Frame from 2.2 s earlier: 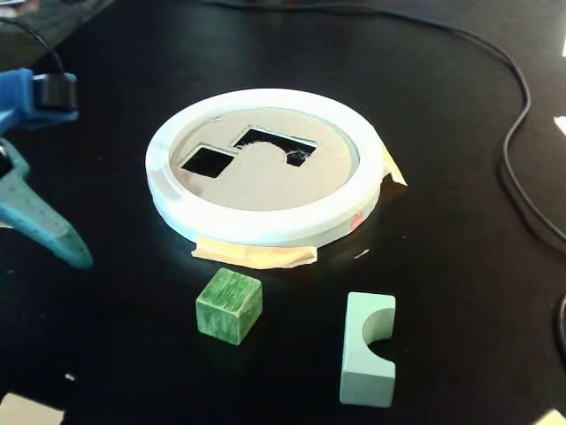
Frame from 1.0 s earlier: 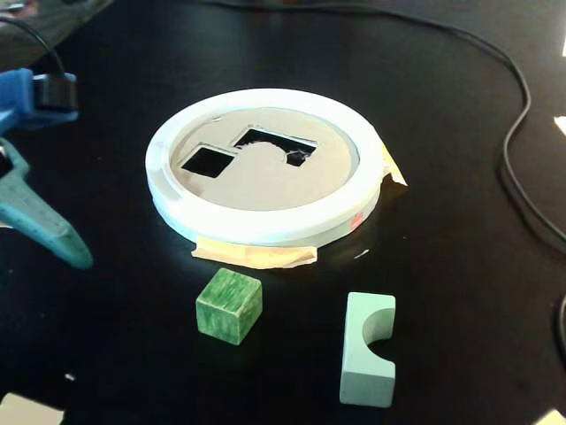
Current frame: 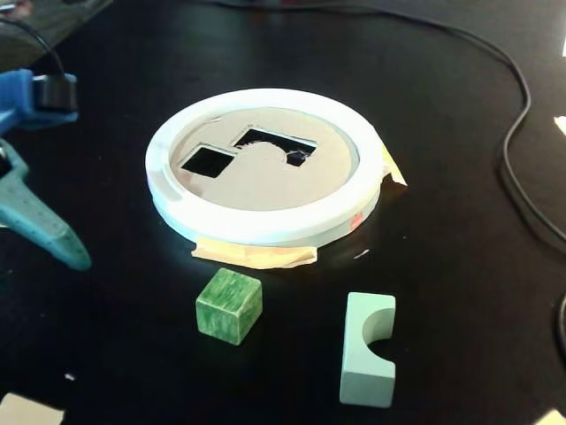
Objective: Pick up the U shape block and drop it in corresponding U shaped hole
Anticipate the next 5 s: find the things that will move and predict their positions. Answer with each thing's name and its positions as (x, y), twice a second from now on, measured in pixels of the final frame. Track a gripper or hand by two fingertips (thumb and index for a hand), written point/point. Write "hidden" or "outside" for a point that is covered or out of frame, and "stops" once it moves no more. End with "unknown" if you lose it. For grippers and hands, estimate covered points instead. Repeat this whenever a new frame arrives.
mint green U-shaped block: (367, 350) (367, 350) (367, 350) (367, 350) (367, 350) (367, 350) (364, 351) (345, 350) (325, 345) (294, 307) (264, 193)
gripper: (13, 294)/(87, 292) (13, 294)/(86, 292) (79, 254)/(136, 210) (154, 199)/(228, 143) (279, 278)/(385, 260) (308, 348)/(416, 355) (312, 352)/(398, 357) (314, 348)/(338, 349) (314, 346)/(315, 346) (285, 334)/(285, 334) (256, 166)/(256, 166)

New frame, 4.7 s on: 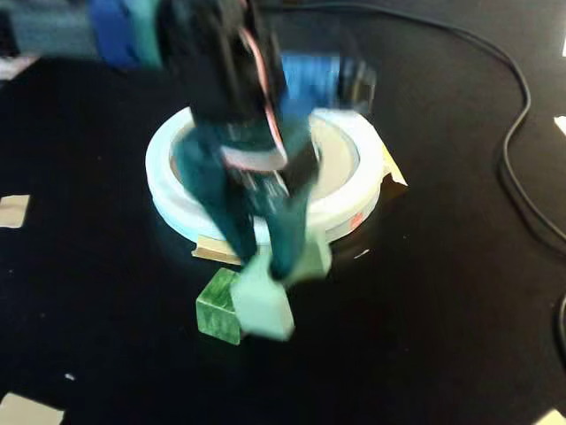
mint green U-shaped block: (277, 283) (255, 133) (241, 47) (281, 107) (284, 129) (275, 126) (272, 126) (273, 141) stops
human hand: outside outside (10, 4)/(62, 39) (22, 3)/(65, 39) (19, 3)/(65, 38) (22, 2)/(65, 37) (24, 2)/(65, 37) (23, 3)/(65, 37) (11, 2)/(66, 35) (2, 4)/(46, 31) outside
gripper: (269, 279)/(269, 279) (264, 116)/(264, 116) (248, 46)/(248, 46) (295, 115)/(295, 115) (293, 131)/(293, 131) (286, 126)/(286, 126) (283, 125)/(283, 125) (274, 136)/(264, 168) (287, 97)/(279, 133) (275, 126)/(317, 144) (209, 144)/(280, 132)

